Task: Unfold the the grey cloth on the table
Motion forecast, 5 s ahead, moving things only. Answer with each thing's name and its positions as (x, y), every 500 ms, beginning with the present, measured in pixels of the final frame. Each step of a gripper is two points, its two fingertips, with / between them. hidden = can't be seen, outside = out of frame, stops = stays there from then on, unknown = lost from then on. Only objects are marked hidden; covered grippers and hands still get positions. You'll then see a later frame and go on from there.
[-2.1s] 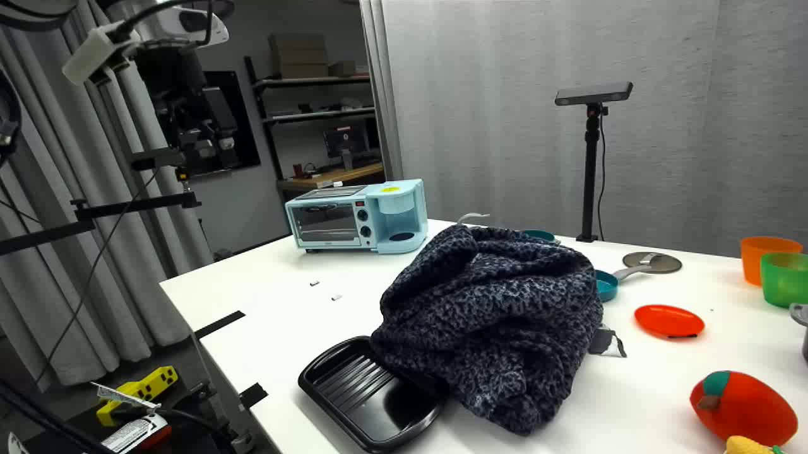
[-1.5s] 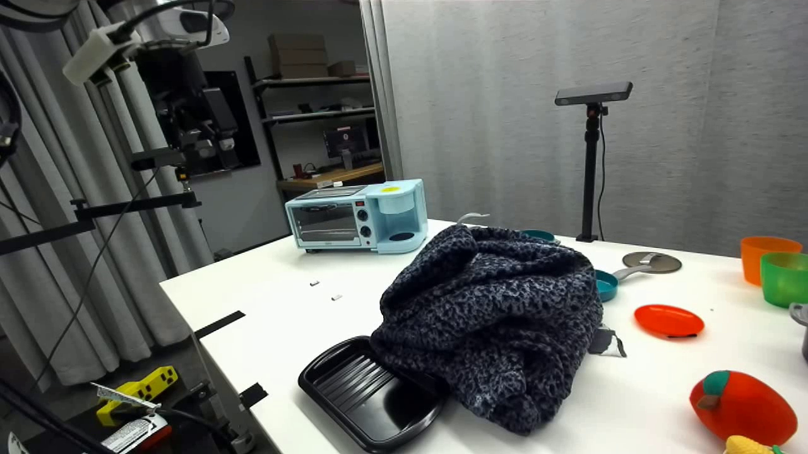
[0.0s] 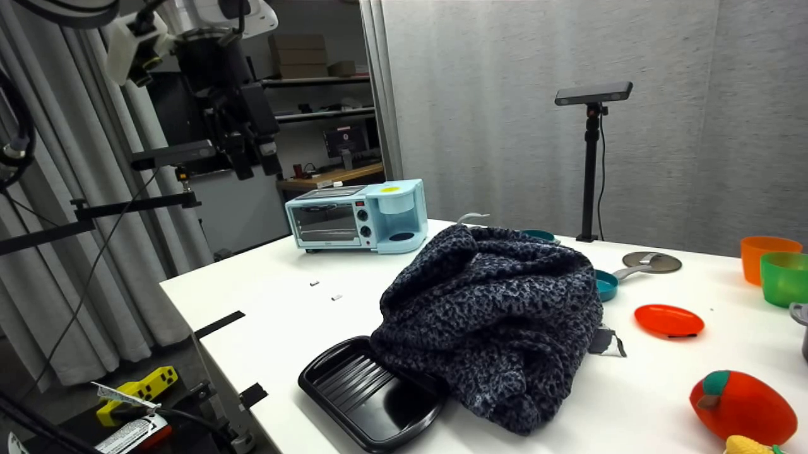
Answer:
gripper: (272, 174)/(247, 178) (275, 175)/(251, 179) (311, 194)/(285, 198) (372, 221)/(344, 218) (403, 250)/(375, 239) (411, 277)/(385, 261) (438, 284)/(409, 266) (442, 282)/(426, 273) (432, 250)/(431, 250) (383, 195)/(382, 195) (340, 218)/(337, 218)

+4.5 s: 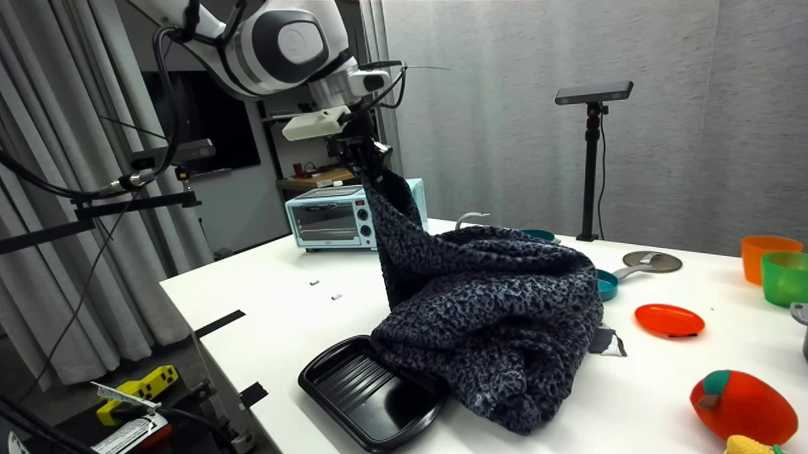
gripper: (379, 195)/(378, 195) (339, 220)/(335, 220) (344, 229)/(318, 230) (377, 209)/(340, 213) (438, 190)/(395, 198) (438, 190)/(395, 198) (453, 191)/(411, 199) (533, 198)/(489, 204) (550, 219)/(516, 215) (557, 238)/(533, 228) (547, 262)/(533, 251)

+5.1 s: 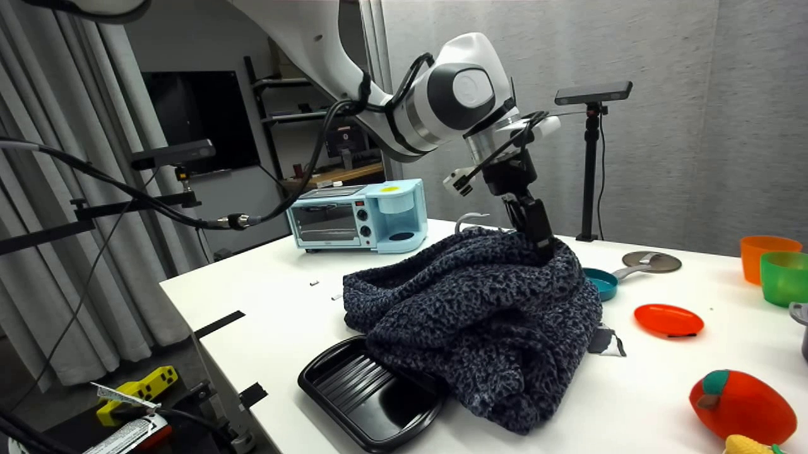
grey speckled cloth: (481, 320) (478, 318) (475, 314) (469, 310) (455, 298) (453, 301) stops
gripper: (546, 261)/(533, 251) (514, 232)/(511, 232) (457, 200)/(455, 201) (421, 186)/(419, 186) (392, 179)/(391, 179) (387, 187)/(376, 190) (399, 182)/(372, 189) (404, 203)/(374, 209) (389, 232)/(358, 235) (386, 249)/(357, 247) (378, 261)/(353, 251)

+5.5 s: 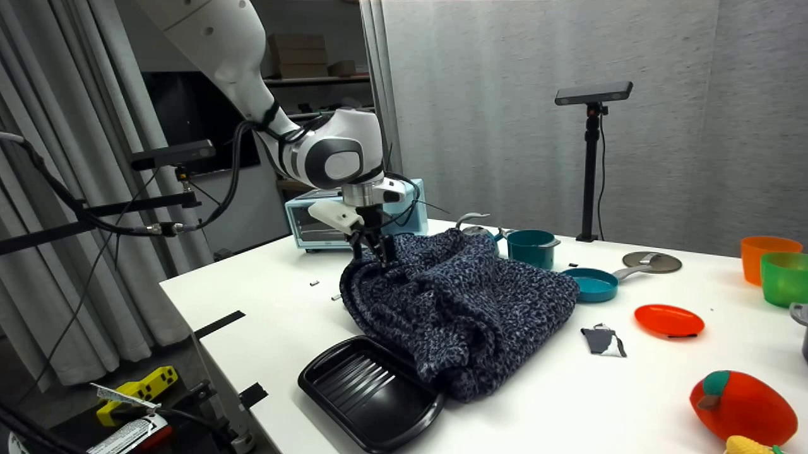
grey speckled cloth: (454, 306) (454, 306) (454, 306) (454, 306) (454, 305) (448, 305) (439, 304) stops
gripper: (382, 274)/(359, 260) (390, 272)/(366, 259) (388, 269)/(370, 260) (383, 266)/(379, 264) (366, 250)/(365, 250) (330, 239)/(328, 239) (313, 241)/(308, 241) (318, 241)/(291, 239) (339, 236)/(301, 234) (381, 216)/(345, 218) (395, 187)/(362, 193)

